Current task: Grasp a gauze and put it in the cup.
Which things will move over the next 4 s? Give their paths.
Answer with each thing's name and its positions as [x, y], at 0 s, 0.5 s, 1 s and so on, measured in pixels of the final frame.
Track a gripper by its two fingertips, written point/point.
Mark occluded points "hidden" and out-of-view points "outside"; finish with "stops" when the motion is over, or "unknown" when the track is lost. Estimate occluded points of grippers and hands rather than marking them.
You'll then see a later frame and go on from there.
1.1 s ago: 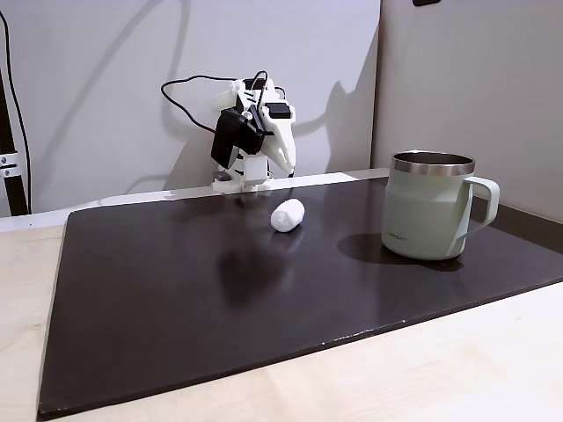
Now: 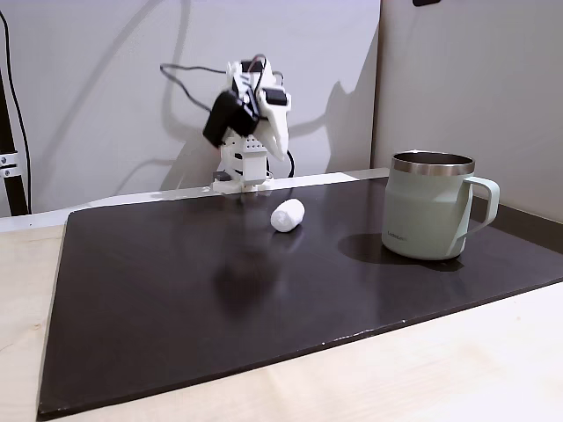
white gauze roll: [288, 215] [288, 215] [288, 215] [288, 215] [282, 212] [289, 170] [326, 111] [381, 110] [413, 113]
white robot gripper: [280, 161]/[284, 159] [265, 148]/[282, 143] [248, 186]/[288, 180] [259, 206]/[304, 209] [263, 215]/[299, 220] [276, 178]/[301, 180] [316, 122]/[340, 126] [373, 121]/[399, 126] [406, 125]/[432, 130]

